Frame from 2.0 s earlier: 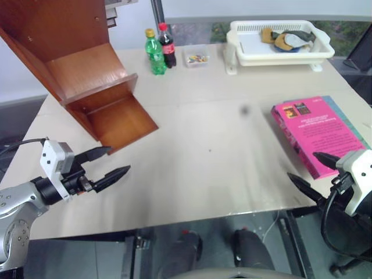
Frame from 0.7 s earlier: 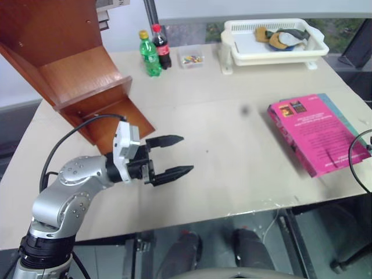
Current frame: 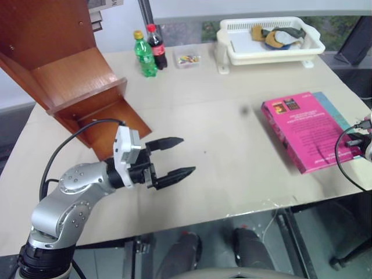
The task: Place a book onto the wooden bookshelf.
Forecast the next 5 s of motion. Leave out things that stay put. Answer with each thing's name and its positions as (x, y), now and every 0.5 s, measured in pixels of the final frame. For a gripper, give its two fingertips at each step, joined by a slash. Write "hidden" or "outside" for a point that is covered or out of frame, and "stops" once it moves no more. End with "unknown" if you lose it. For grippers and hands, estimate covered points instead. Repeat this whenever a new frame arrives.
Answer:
pink book: (309, 131) (309, 131) (309, 131) (309, 131) (309, 131) (300, 125) (287, 115) (289, 115) (285, 113) (276, 108) (274, 106)
teal book: (323, 127) (323, 127) (323, 127) (323, 127) (321, 126) (313, 121) (303, 116) (306, 117) (302, 116) (294, 113) (291, 113)
left gripper: (184, 139)/(196, 168) (183, 139)/(196, 167) (185, 137)/(198, 165) (186, 143)/(199, 170) (187, 144)/(201, 172) (187, 141)/(200, 170) (185, 140)/(199, 169) (187, 138)/(202, 163) (194, 134)/(207, 158) (190, 134)/(204, 157) (204, 129)/(218, 144)
right gripper: (346, 135)/(349, 133) (363, 134)/(366, 132) (370, 143)/(371, 141) outside (356, 156)/(359, 154) (335, 155)/(338, 153) (307, 151)/(310, 149) (303, 157)/(307, 155) (340, 148)/(344, 146) (323, 145)/(327, 143) (307, 146)/(316, 140)

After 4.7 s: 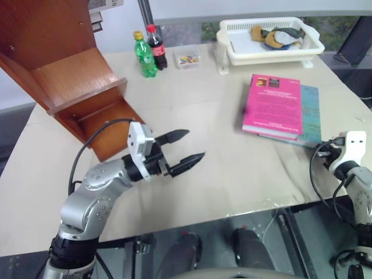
pink book: (273, 106) (275, 106) (277, 106) (278, 106) (275, 105) (269, 84) (249, 47) (197, 41) (130, 58) (96, 76) (83, 82)
teal book: (290, 112) (291, 113) (293, 114) (293, 115) (292, 115) (292, 115) (291, 114) (288, 112) (287, 111) (286, 111) (281, 110)
left gripper: (189, 131)/(206, 152) (214, 127)/(226, 139) (238, 124)/(246, 125) (257, 121)/(261, 112) (250, 120)/(253, 111) (232, 101)/(238, 99) (196, 58)/(204, 71) (146, 39)/(152, 59) (88, 54)/(95, 73) (50, 74)/(59, 94) (35, 84)/(46, 103)
right gripper: (317, 145)/(321, 143) (300, 146)/(313, 138) (282, 147)/(305, 133) (269, 146)/(301, 129) (269, 144)/(302, 127) (262, 141)/(293, 122) (241, 131)/(268, 110) (230, 116)/(254, 91) (234, 98)/(256, 69) (231, 90)/(250, 56) (232, 96)/(250, 60)

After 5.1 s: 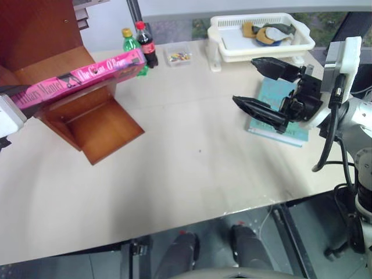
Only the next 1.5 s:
pink book: (81, 83) (82, 81) (96, 77) (94, 78)
teal book: (280, 110) (281, 110) (289, 112) (287, 113)
left gripper: (33, 85)/(44, 104) (9, 96)/(42, 124) (86, 132)/(102, 145) (131, 143)/(149, 158)
right gripper: (233, 98)/(251, 61) (234, 103)/(251, 65) (239, 103)/(255, 67) (252, 137)/(272, 115)

